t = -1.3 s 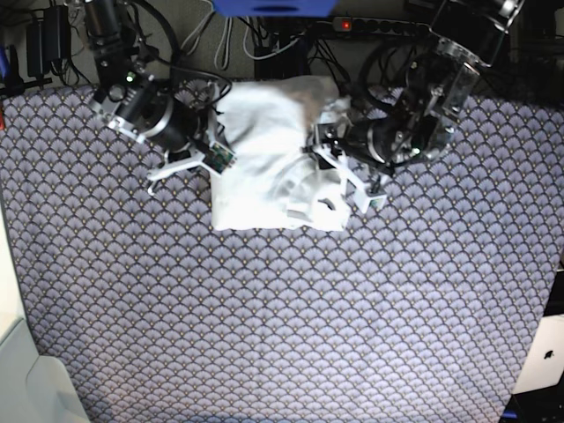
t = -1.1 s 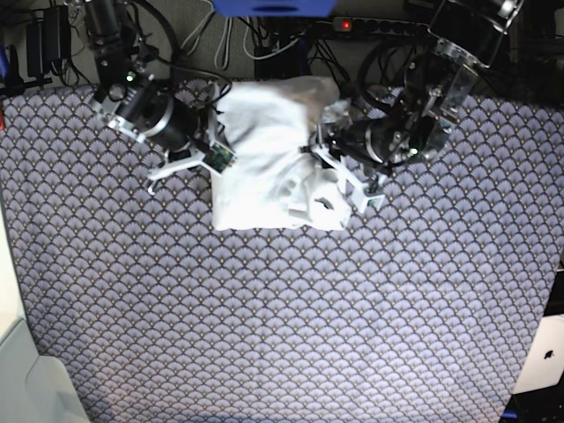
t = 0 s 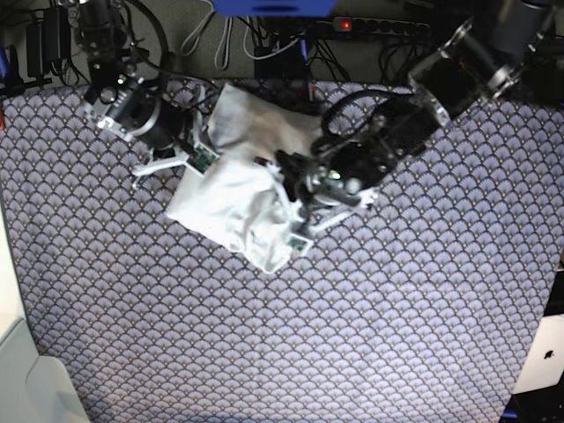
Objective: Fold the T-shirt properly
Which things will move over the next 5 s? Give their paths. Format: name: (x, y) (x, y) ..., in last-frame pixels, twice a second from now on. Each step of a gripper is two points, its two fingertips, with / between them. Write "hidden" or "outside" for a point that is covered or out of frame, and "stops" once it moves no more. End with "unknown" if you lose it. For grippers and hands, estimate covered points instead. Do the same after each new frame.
white T-shirt: (249, 178) (234, 196) (224, 206) (219, 201) stops
robot's left gripper: (296, 192)/(288, 188) (278, 218)/(272, 211) (238, 243)/(236, 236) (229, 236)/(228, 228) (227, 241)/(223, 223) (219, 261)/(214, 239) (348, 311)/(322, 299) (434, 217)/(404, 209) (440, 145)/(412, 136) (426, 129)/(413, 124) (417, 103)/(416, 103)
robot's right gripper: (213, 156)/(211, 158) (123, 185)/(122, 186) (96, 176)/(94, 177) (97, 170)/(95, 171) (98, 170)/(96, 171) (98, 174)/(96, 175) (98, 174)/(96, 174) (149, 183)/(147, 184) (188, 171)/(187, 172) (177, 174)/(176, 175) (116, 104)/(114, 105)

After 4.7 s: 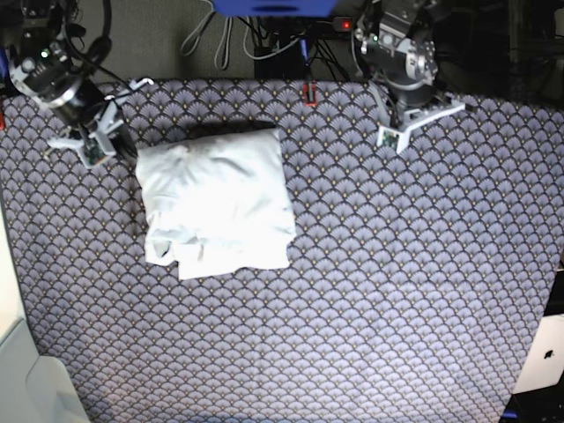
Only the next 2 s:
robot's left gripper: (420, 118)/(419, 117) (414, 76)/(412, 76) outside (401, 13)/(400, 13) (404, 21)/(403, 21)
robot's right gripper: (137, 155)/(136, 156) (112, 62)/(111, 63) (135, 14)/(134, 15) outside (162, 15)/(161, 15)

